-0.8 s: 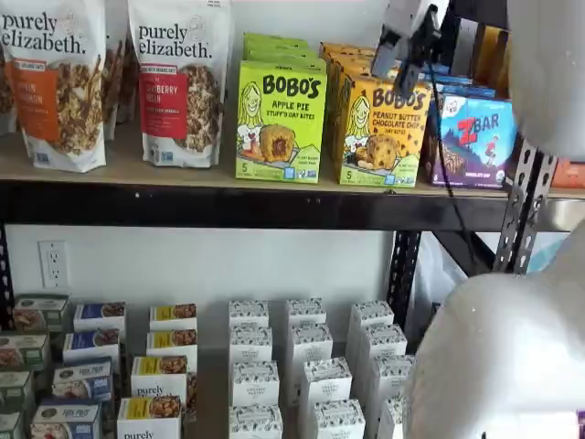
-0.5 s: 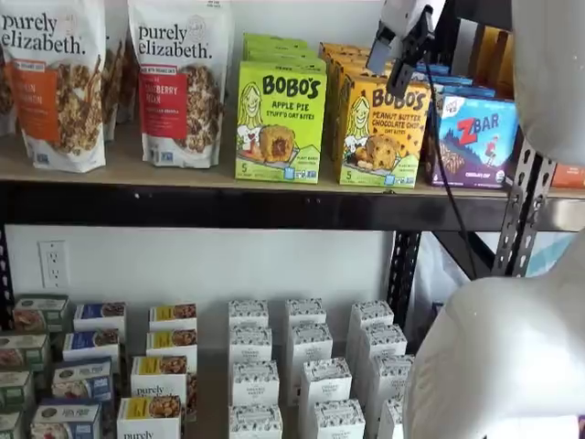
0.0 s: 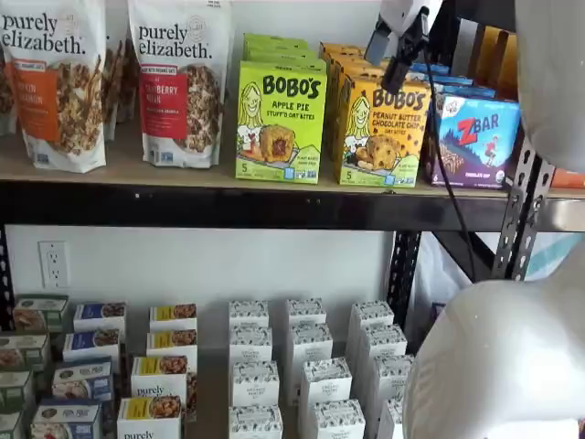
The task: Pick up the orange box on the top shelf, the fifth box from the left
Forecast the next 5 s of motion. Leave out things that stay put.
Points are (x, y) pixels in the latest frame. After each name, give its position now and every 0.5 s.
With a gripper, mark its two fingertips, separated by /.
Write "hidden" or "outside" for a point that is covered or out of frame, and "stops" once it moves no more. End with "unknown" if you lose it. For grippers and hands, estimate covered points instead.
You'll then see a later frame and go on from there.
robot gripper: (372, 64)/(389, 91) (378, 60)/(395, 87) (377, 62)/(394, 89) (371, 77)/(389, 102) (368, 86)/(386, 112) (368, 89)/(384, 114) (368, 93)/(382, 116) (368, 95)/(380, 117) (369, 96)/(379, 115) (369, 96)/(378, 114) (372, 91)/(381, 109)

